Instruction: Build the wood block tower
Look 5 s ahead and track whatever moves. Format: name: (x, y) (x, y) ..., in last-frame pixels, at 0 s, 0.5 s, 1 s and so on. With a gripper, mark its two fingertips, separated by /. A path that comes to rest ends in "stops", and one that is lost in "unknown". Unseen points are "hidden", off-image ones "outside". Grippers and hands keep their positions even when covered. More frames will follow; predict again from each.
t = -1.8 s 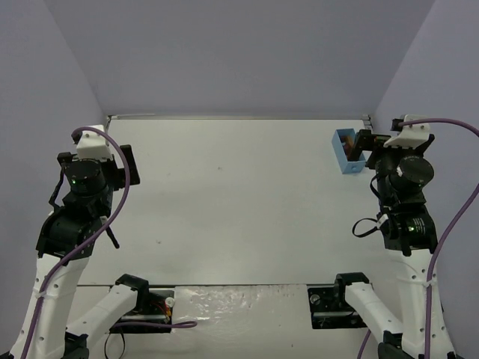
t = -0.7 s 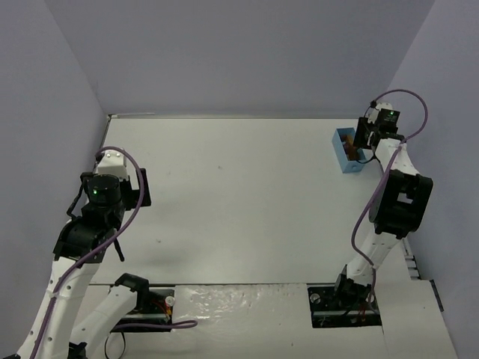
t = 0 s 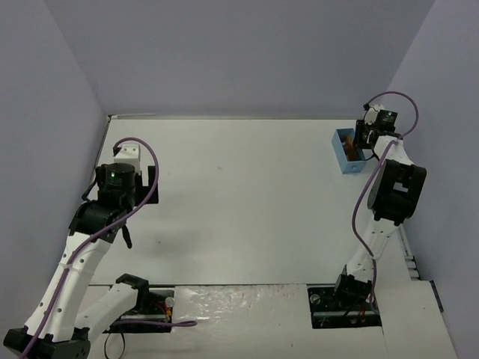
blue plastic bin: (349, 150) (346, 150) (305, 156) (298, 170) (291, 184) (283, 198) (284, 199) (286, 199) (285, 199) (279, 202) (276, 200)
dark brown rectangular block: hidden hidden hidden hidden hidden (265, 196) (265, 195) (265, 194) (262, 195) (252, 200) (247, 202)
dark brown rectangular block: (352, 156) (352, 155) hidden hidden hidden hidden hidden hidden (277, 211) hidden (263, 223)
dark red cube: hidden hidden hidden hidden hidden (269, 209) (269, 209) (269, 209) (266, 208) (260, 210) (256, 211)
left gripper: (102, 166)/(153, 166) (103, 165)/(153, 167) (97, 171)/(149, 169) (99, 175)/(150, 172) (100, 179)/(150, 175) (101, 183)/(151, 178) (105, 181)/(155, 177) (110, 179)/(158, 175) stops
right gripper: (357, 147)/(371, 149) (356, 148)/(360, 148) (305, 156)/(309, 154) (294, 169)/(298, 168) (282, 183)/(286, 181) (271, 197)/(275, 194) (271, 199)/(283, 195) (272, 200)/(293, 195) (273, 200)/(292, 195) (266, 205)/(273, 202) (263, 203)/(267, 200)

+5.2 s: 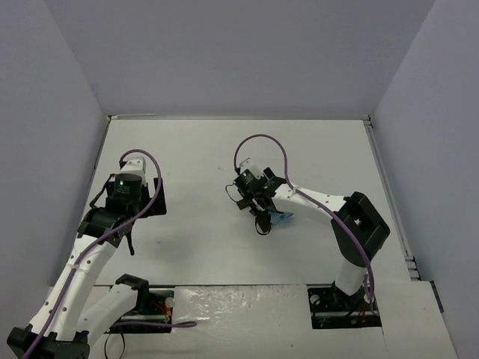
blue plastic bin: (275, 199) (274, 197) (278, 194) (290, 187) (301, 175) (271, 183) (269, 183) (279, 181) (286, 180) (290, 179) (299, 177)
thick tan rectangular block: hidden hidden hidden hidden (304, 184) hidden hidden hidden (270, 210) stops
right gripper: (261, 201)/(266, 198) (260, 200)/(264, 197) (264, 197)/(268, 194) (278, 189)/(287, 187) (294, 178)/(312, 176) (262, 190)/(277, 185) (256, 191)/(266, 185) (268, 184)/(279, 180) (282, 179)/(298, 175) (288, 176)/(307, 172) (297, 170)/(321, 167)

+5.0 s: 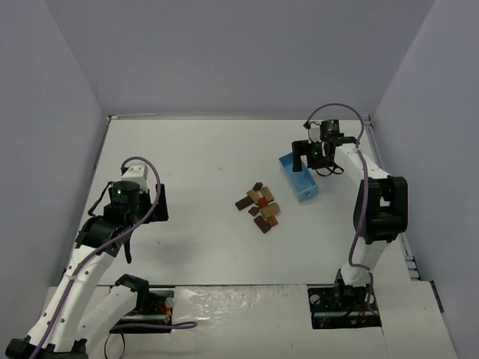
blue plastic bin: (299, 177) (302, 178) (302, 178) (312, 170) (328, 159) (347, 147) stops
dark brown rectangular block: (262, 224) (262, 224) (262, 224) (262, 224) (262, 224) (262, 224) (262, 224) (262, 224) hidden hidden (251, 223)
right gripper: (297, 171)/(320, 168) (291, 167)/(324, 161) (290, 177)/(312, 171) (302, 171)/(309, 168) (317, 159)/(325, 157) (335, 145)/(347, 143) (308, 174)/(334, 170) (285, 202)/(323, 198) (269, 224)/(304, 218) (248, 237)/(278, 227) (237, 215)/(260, 209)

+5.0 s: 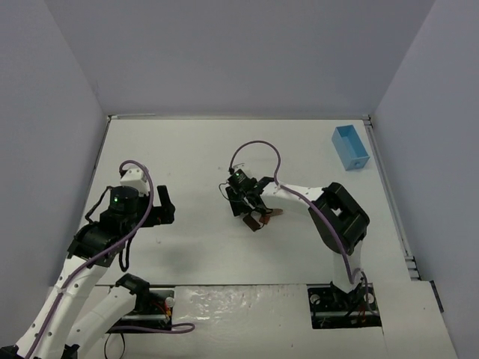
dark red cube: hidden (257, 197) (256, 197) (248, 194) (246, 190) (246, 190) (246, 190) (246, 190) hidden hidden hidden
orange-brown cube: (264, 219) (264, 219) (263, 218) (252, 202) (251, 197) stops
red-orange oblong block: hidden (278, 197) hidden hidden (273, 185) stops
tan rectangular block: hidden (256, 189) (256, 189) (251, 185) (249, 181) (249, 181) (249, 181) (249, 181) hidden hidden hidden
thick tan rectangular block: (273, 211) (273, 209) (273, 209) hidden (257, 186) stops
left gripper: (115, 192)/(162, 186) (129, 177)/(172, 172) (134, 173)/(176, 170) (134, 181)/(175, 177) (148, 179)/(186, 176) (177, 165)/(210, 164) (218, 164)/(245, 164) (231, 180)/(251, 182) (240, 188)/(253, 190) (236, 188)/(246, 189) (221, 187)/(231, 188)
right gripper: (237, 215)/(260, 209) (263, 200)/(292, 195) (266, 219)/(291, 215) (253, 204)/(277, 199) (267, 188)/(294, 185) (280, 198)/(311, 196) (282, 200)/(314, 199) (287, 203)/(320, 204) (289, 204)/(322, 206) stops

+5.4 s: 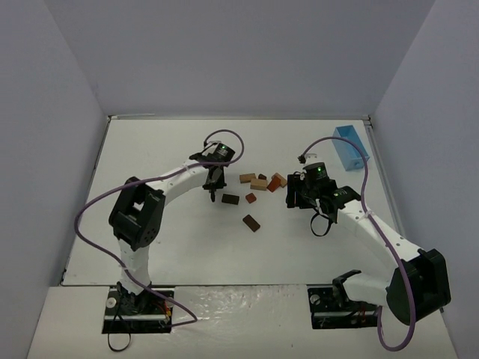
dark red cube: hidden (187, 208) (187, 208) (187, 208) hidden hidden (167, 200) (168, 203) (168, 203) (172, 203) (177, 203)
left gripper: (210, 186)/(220, 186) (191, 202)/(200, 201) (178, 198)/(198, 198) (176, 200)/(195, 206) (181, 205)/(192, 211) (169, 201)/(179, 201) (162, 201)/(173, 198) (156, 206)/(177, 200) (152, 202)/(177, 201) (161, 202)/(179, 202) (172, 204)/(183, 202)

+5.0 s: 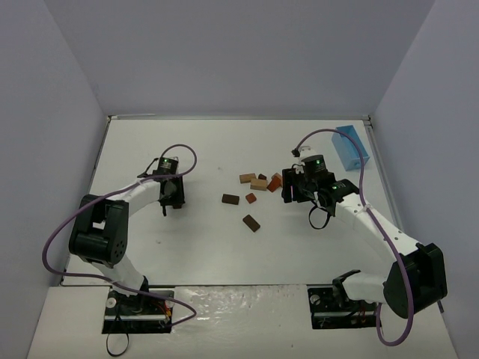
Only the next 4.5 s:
dark brown rectangular block: (251, 223) (251, 223) (251, 223) (251, 223) (237, 215) (205, 192) (201, 192) stops
left gripper: (172, 204)/(183, 202) (166, 205)/(186, 201) (146, 171)/(178, 165) (124, 160)/(163, 151) (112, 172)/(154, 160) (109, 179)/(151, 165) (118, 164)/(156, 151) (171, 181)/(203, 171) (189, 193)/(214, 185) (194, 193)/(207, 189)
right gripper: (287, 202)/(321, 200) (287, 202)/(321, 200) (270, 214)/(299, 207) (252, 227)/(268, 219) (233, 221)/(243, 216) (201, 198)/(213, 194) (203, 193)/(229, 184) (268, 184)/(303, 186) (291, 193)/(329, 198) (293, 197)/(332, 202)

